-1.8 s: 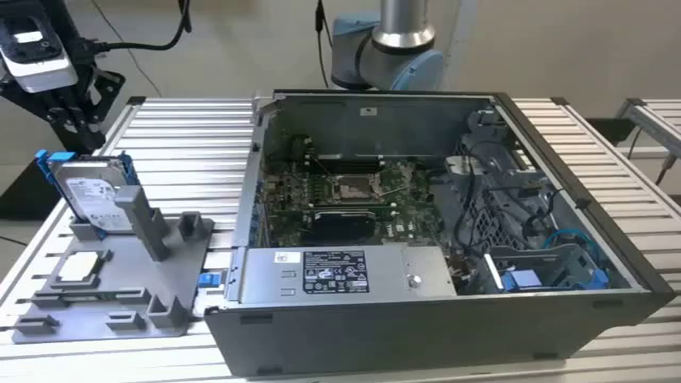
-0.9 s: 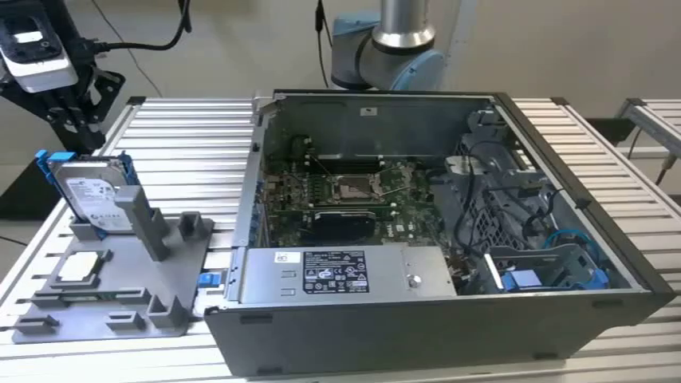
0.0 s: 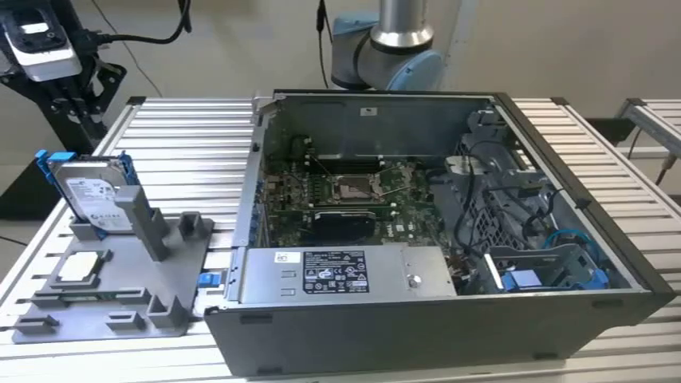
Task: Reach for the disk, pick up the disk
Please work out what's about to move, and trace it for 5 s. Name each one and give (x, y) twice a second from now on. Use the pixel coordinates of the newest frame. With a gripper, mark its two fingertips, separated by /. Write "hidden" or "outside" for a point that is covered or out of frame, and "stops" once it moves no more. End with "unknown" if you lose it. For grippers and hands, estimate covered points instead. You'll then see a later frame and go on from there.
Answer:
gripper: (102, 138)/(102, 138) (86, 136)/(86, 136) (69, 137)/(69, 137) (57, 140)/(57, 140) (56, 146)/(56, 146) stops

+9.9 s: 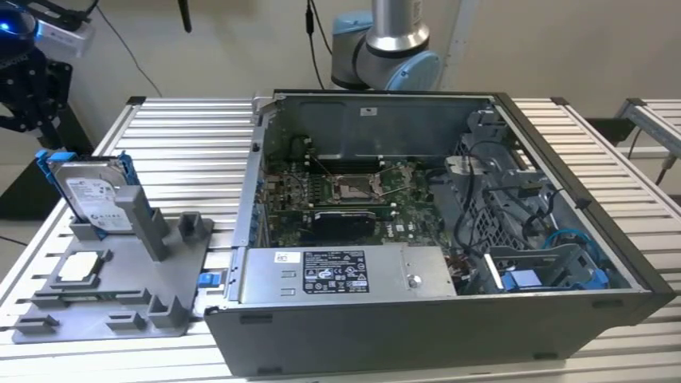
gripper: (56, 148)/(56, 148) (56, 149)/(56, 149) (57, 149)/(57, 149) (60, 146)/(60, 146) (74, 122)/(27, 161) (75, 124)/(28, 163) (76, 125)/(30, 164) (76, 125)/(30, 164) (76, 125)/(30, 164) (79, 129)/(34, 168) (82, 136)/(40, 176)

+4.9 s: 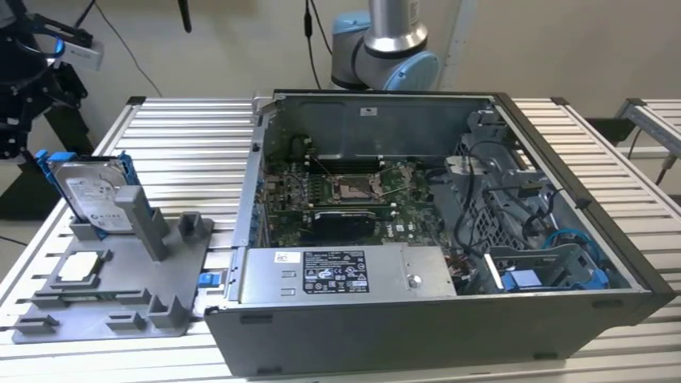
gripper: (81, 135)/(39, 175) (83, 140)/(45, 180) (84, 143)/(49, 183) (85, 148)/(54, 188) (87, 153)/(58, 193) (89, 158)/(62, 198) (90, 160)/(64, 200) stops

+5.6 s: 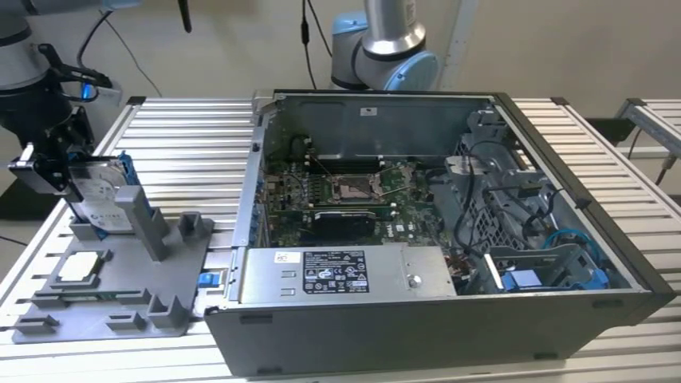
gripper: (94, 166)/(70, 206) (94, 166)/(70, 207) (94, 166)/(70, 207) (95, 167)/(71, 208) (96, 168)/(72, 209) (89, 194)/(89, 194) stops

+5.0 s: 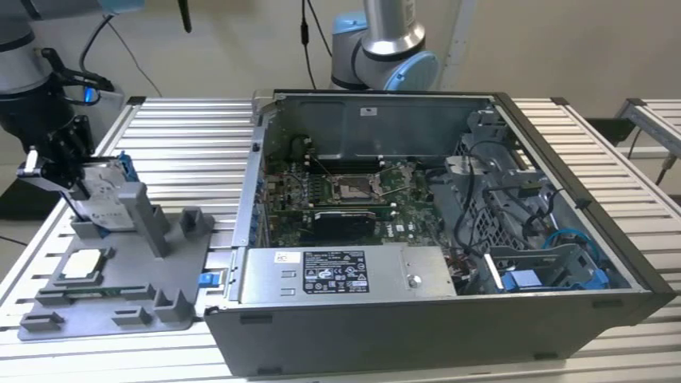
hard disk in blue caddy: (101, 194) (99, 191) (98, 188) (96, 186) (94, 183) (92, 179) (87, 172) (82, 163) (78, 155) (72, 145) (65, 132)
gripper: (89, 194)/(89, 194) (88, 195)/(88, 195) (88, 195)/(88, 195) (86, 191)/(86, 191) (82, 185)/(82, 185) (78, 179)/(78, 179) (73, 171)/(73, 171) (67, 163)/(67, 163) (62, 154)/(62, 154) (55, 143)/(55, 143) (45, 129)/(45, 129)

